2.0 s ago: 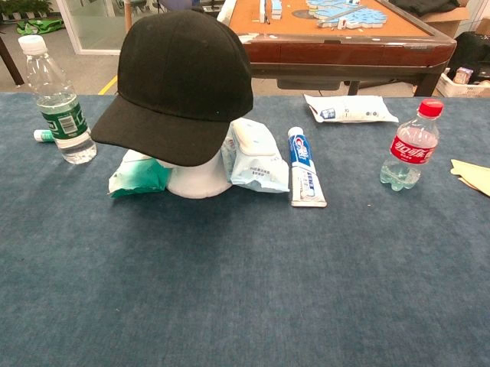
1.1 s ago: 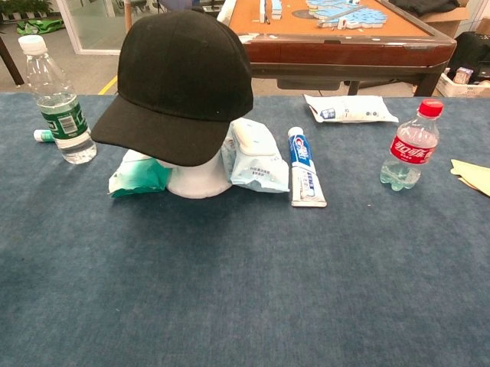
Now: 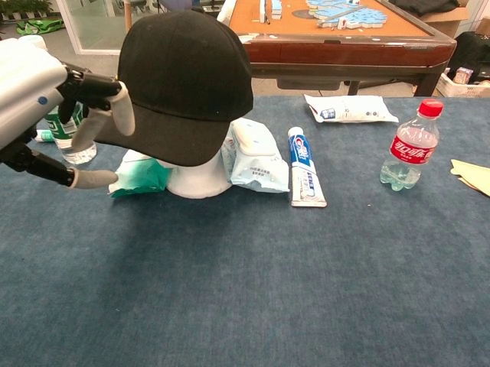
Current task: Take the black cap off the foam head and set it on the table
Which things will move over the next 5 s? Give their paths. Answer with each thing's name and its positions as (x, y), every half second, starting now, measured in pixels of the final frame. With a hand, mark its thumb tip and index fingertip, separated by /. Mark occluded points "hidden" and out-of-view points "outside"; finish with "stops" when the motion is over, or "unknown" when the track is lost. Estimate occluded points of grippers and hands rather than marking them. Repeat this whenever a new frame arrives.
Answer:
black baseball cap: (178, 88) (178, 88) (178, 88) (178, 87) (179, 85) (181, 83) (183, 79) (186, 71) (186, 69) (185, 56) (182, 40)
five-fingered robot hand: (116, 178)/(128, 133) (148, 174)/(160, 131) (159, 167)/(171, 127) (161, 157)/(170, 116) (163, 150)/(169, 109) (163, 149)/(162, 113) (161, 142)/(160, 113) (155, 131)/(156, 112) (151, 127)/(154, 108) (154, 108)/(154, 91) (158, 77)/(154, 61)

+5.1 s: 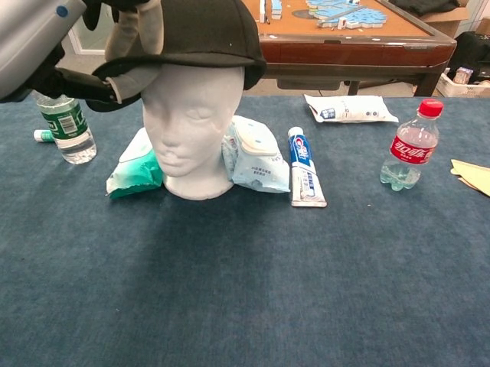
black baseball cap: (181, 36) (183, 28) (183, 18) (181, 8) (182, 4) (183, 8) (171, 7) (133, 5) (60, 5) (20, 26) (18, 71)
water bottle with green label: (60, 106) (60, 106) (60, 106) (60, 106) (60, 106) (60, 106) (60, 106) (60, 106) (52, 106) (20, 131) (3, 151)
five-fingered robot hand: (159, 68)/(154, 53) (167, 56)/(162, 41) (173, 36)/(168, 20) (174, 10)/(168, 3) (178, 1)/(173, 0) (180, 4)/(175, 0) (168, 3)/(162, 0) (157, 0)/(151, 0) outside outside outside

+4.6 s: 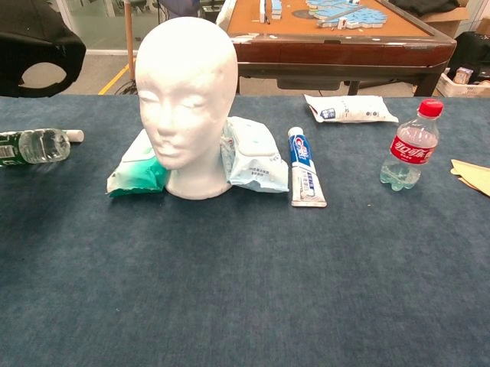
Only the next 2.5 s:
black baseball cap: (15, 40) (19, 83) (22, 125) (22, 163) (20, 183) (21, 186)

